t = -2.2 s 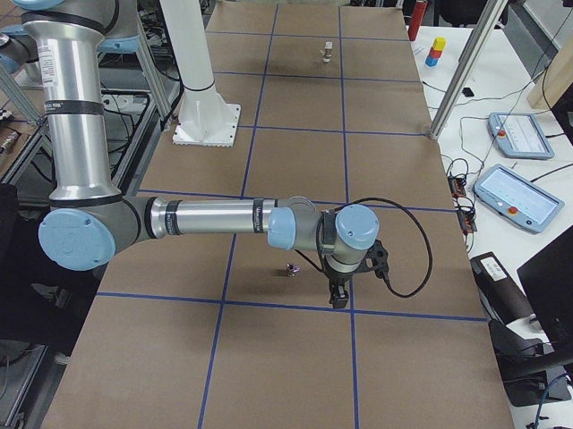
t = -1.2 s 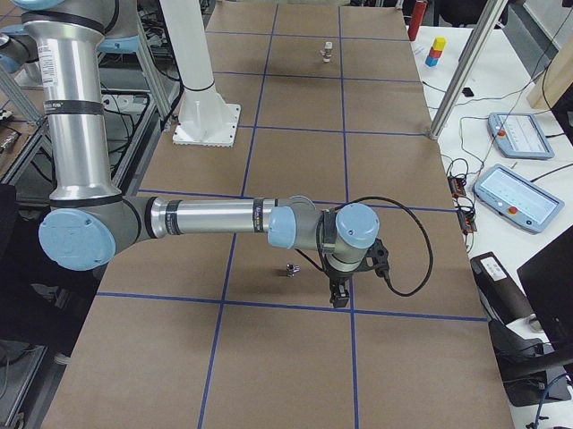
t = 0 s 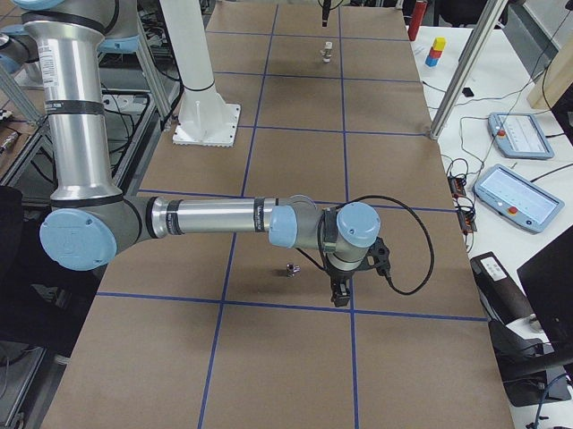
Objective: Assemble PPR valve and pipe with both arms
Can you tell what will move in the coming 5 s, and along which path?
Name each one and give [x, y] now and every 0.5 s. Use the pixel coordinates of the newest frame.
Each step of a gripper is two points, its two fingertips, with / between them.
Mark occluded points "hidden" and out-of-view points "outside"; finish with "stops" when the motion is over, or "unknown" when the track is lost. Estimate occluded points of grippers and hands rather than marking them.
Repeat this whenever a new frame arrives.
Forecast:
white PPR valve: [327, 52] [327, 52] [327, 52] [327, 52] [327, 52] [327, 52] [327, 54] [329, 63] [330, 72] [332, 93] [332, 110]
robot's left gripper: [323, 20]/[321, 29] [324, 33]/[322, 42] [324, 38]/[323, 48] [324, 42]/[323, 51] [324, 45]/[322, 53] [324, 47]/[323, 53] [323, 48]/[323, 52] [329, 45]/[329, 50] [329, 62]/[329, 68] [328, 91]/[328, 97] [331, 107]/[331, 114]

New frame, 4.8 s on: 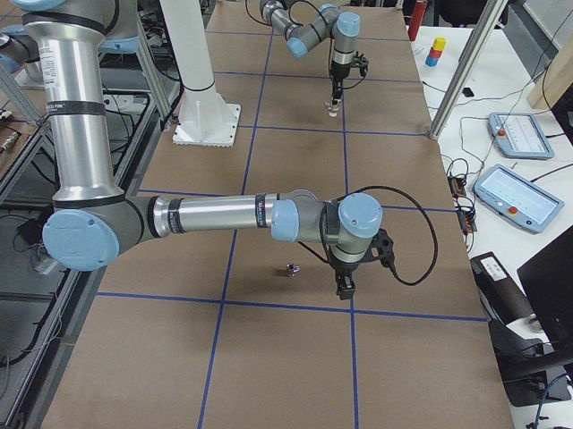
white PPR valve: [333, 107] [331, 112] [330, 118] [328, 122] stops
robot's left gripper: [331, 101]/[331, 107] [330, 112]/[330, 119] [327, 115]/[327, 121] [325, 116]/[325, 122] [324, 116]/[324, 123] [324, 117]/[324, 123] [323, 117]/[323, 124] [324, 113]/[324, 126] [324, 112]/[323, 125] [324, 101]/[324, 113] [321, 67]/[319, 77]
robot's right gripper: [333, 261]/[340, 292] [333, 265]/[342, 296] [334, 265]/[343, 296] [335, 265]/[343, 296] [335, 265]/[343, 297] [335, 265]/[343, 297] [335, 266]/[343, 298] [335, 266]/[343, 298] [337, 264]/[346, 295] [342, 252]/[349, 283] [333, 228]/[338, 255]

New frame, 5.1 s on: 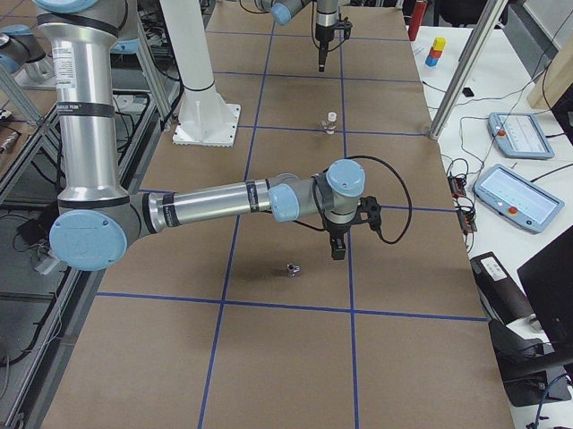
small metal pipe fitting: [292, 269] [292, 269] [292, 269] [292, 269] [292, 269] [293, 269] [293, 270] [302, 259] [314, 232] [327, 182] [340, 132]
robot's left gripper: [321, 64]/[319, 75] [320, 56]/[317, 67] [320, 56]/[317, 66] [320, 56]/[317, 67] [320, 56]/[317, 67] [320, 56]/[317, 67] [319, 57]/[317, 68] [319, 57]/[317, 68] [319, 55]/[317, 65] [329, 41]/[323, 52] [336, 30]/[330, 40]
robot's right gripper: [330, 228]/[335, 255] [304, 243]/[308, 268] [292, 255]/[296, 279] [290, 260]/[294, 278] [288, 265]/[292, 280] [288, 265]/[292, 279] [289, 265]/[292, 277] [291, 263]/[293, 269] [319, 225]/[321, 232] [358, 148]/[360, 154] [357, 100]/[358, 104]

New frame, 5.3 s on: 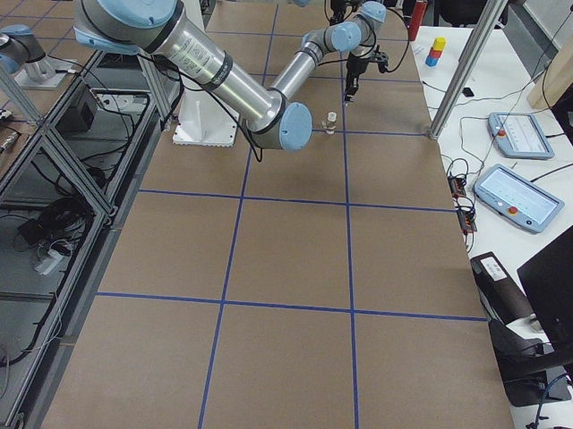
small metal pipe fitting: [348, 99] [341, 102] [335, 105] [334, 106] [334, 107] stops
robot's right gripper: [346, 96]/[347, 100] [338, 98]/[338, 102] [334, 100]/[334, 104] [332, 103]/[333, 107] [332, 104]/[333, 108] stops

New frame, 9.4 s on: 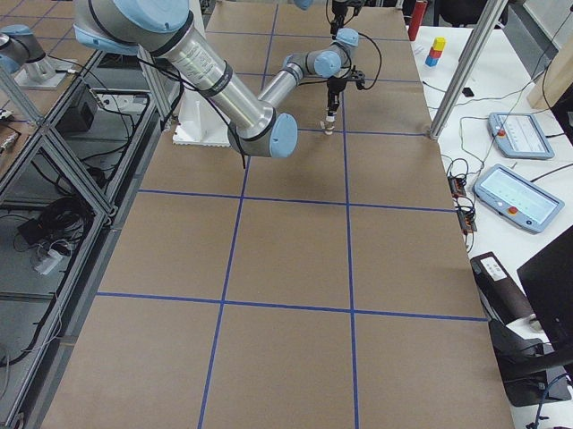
robot's left gripper: [337, 31]/[331, 42] [337, 31]/[331, 42] [337, 31]/[331, 42] [337, 30]/[331, 40] [339, 17]/[333, 26] outside/[327, 7] outside outside/[321, 2] outside/[319, 3] outside outside
robot's right gripper: [328, 110]/[329, 116] [328, 110]/[329, 116] [331, 101]/[333, 114] [338, 90]/[339, 104] [348, 122]/[354, 138] [341, 181]/[348, 204] [334, 220]/[337, 246] [320, 266]/[320, 297] [316, 276]/[316, 307] [319, 273]/[319, 305] [320, 272]/[320, 304]

